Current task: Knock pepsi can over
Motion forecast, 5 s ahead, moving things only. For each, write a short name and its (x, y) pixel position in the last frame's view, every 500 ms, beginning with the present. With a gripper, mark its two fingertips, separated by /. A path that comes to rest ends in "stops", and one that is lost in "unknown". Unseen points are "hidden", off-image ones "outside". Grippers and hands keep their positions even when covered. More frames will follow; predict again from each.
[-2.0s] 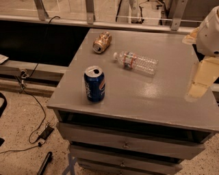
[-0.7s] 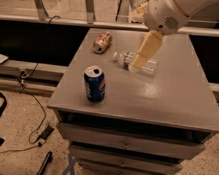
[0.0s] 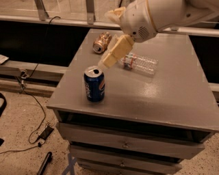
robot gripper: (101, 66)/(106, 15) (96, 71)/(105, 22) (90, 86)/(104, 42) (84, 98)/(104, 54) (83, 103)/(105, 59) (85, 104)/(105, 60) (85, 105)/(105, 63) (84, 98)/(100, 68) (83, 92)/(95, 72) (84, 91)/(93, 73) (84, 90)/(91, 74)

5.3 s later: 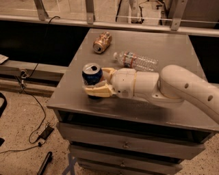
blue pepsi can: (93, 81) (94, 67) (95, 52) (114, 54) (137, 66) (139, 78) (141, 82) stops
clear plastic water bottle: (137, 63) (137, 63) (137, 63) (137, 63) (137, 63) (137, 62) (137, 62) (138, 61) (140, 56) stops
robot gripper: (84, 89)/(89, 75) (86, 76)/(91, 61) (88, 63)/(92, 48) (109, 66)/(111, 51) (132, 77)/(135, 61) (136, 89)/(138, 73) (138, 93)/(140, 77) (137, 96)/(140, 72) (136, 100)/(141, 61) (141, 99)/(147, 56) (149, 96)/(154, 50)

